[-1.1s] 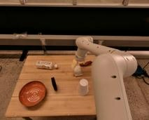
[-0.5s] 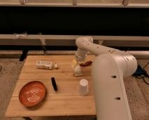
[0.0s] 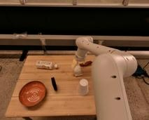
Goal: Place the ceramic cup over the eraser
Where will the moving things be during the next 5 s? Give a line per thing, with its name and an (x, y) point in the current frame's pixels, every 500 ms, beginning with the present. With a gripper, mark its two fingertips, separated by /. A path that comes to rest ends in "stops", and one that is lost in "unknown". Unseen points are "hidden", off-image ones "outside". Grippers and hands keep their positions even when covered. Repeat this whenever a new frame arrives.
white cup: (84, 87) (84, 87) (84, 87) (84, 87) (84, 87) (84, 87) (84, 87) (84, 87) (83, 85) (79, 82) (70, 77)
robot's right gripper: (72, 69)/(82, 64) (72, 69)/(82, 64) (72, 69)/(82, 64) (72, 69)/(82, 64) (75, 74)/(86, 67) (74, 81)/(86, 74) (76, 87)/(88, 79) (78, 88)/(88, 82) (82, 85)/(85, 84) (81, 77)/(81, 77) (70, 70)/(71, 70)

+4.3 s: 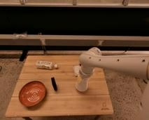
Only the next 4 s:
white cup: (82, 84) (74, 79) (65, 74) (60, 74) (56, 78) (55, 81) (56, 83) (56, 85) (55, 86)
robot's right gripper: (82, 81)/(83, 80) (74, 72)/(75, 71) (65, 70)/(65, 69) (57, 71)/(58, 70) (55, 75)/(55, 74) (52, 83)/(56, 74) (50, 86)/(56, 72) (51, 85)/(57, 71) (58, 77)/(66, 64)

